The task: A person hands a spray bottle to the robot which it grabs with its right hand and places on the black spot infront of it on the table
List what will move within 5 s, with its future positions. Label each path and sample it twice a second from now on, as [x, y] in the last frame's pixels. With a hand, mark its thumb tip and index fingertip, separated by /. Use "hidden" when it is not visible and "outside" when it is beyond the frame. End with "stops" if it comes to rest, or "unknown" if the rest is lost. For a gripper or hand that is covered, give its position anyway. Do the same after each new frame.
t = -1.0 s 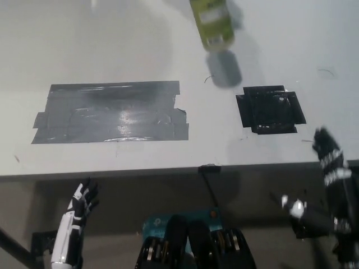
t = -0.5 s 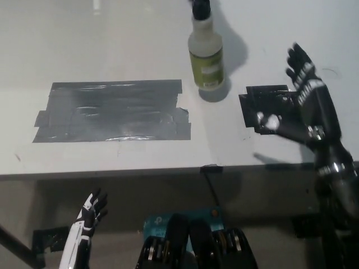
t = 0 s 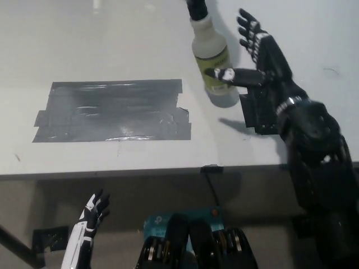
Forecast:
spray bottle with green label: [209, 46] [197, 45] [191, 50] [183, 44] [182, 57] [224, 52] [278, 32] [282, 46] [273, 61] [277, 65] [283, 69]
left robot hand: [101, 190]/[109, 195] [103, 189]/[110, 194] [103, 189]/[110, 194] [104, 187]/[111, 192] [104, 182]/[111, 187] [104, 181]/[111, 186] [103, 181]/[111, 186] [103, 181]/[110, 186] [102, 180]/[110, 185] [102, 179]/[109, 184] [101, 178]/[109, 183]
right robot hand: [204, 72]/[241, 10] [173, 69]/[206, 19] [171, 79]/[196, 26] [163, 68]/[192, 30] [159, 73]/[188, 48] [200, 65]/[232, 44] [251, 44]/[286, 25] [254, 58]/[288, 38] [246, 74]/[279, 53] [251, 81]/[284, 55] [261, 89]/[291, 58]

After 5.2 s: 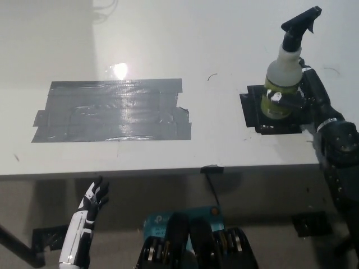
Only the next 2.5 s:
left robot hand: [100, 177]/[108, 183] [100, 177]/[108, 183] [98, 176]/[106, 183] [99, 176]/[107, 183] [103, 180]/[110, 186] [102, 184]/[109, 190]
right robot hand: [265, 92]/[294, 59] [269, 108]/[300, 68] [296, 131]/[322, 80] [323, 169]/[350, 99] [260, 234]/[284, 159] [243, 252]/[265, 182]

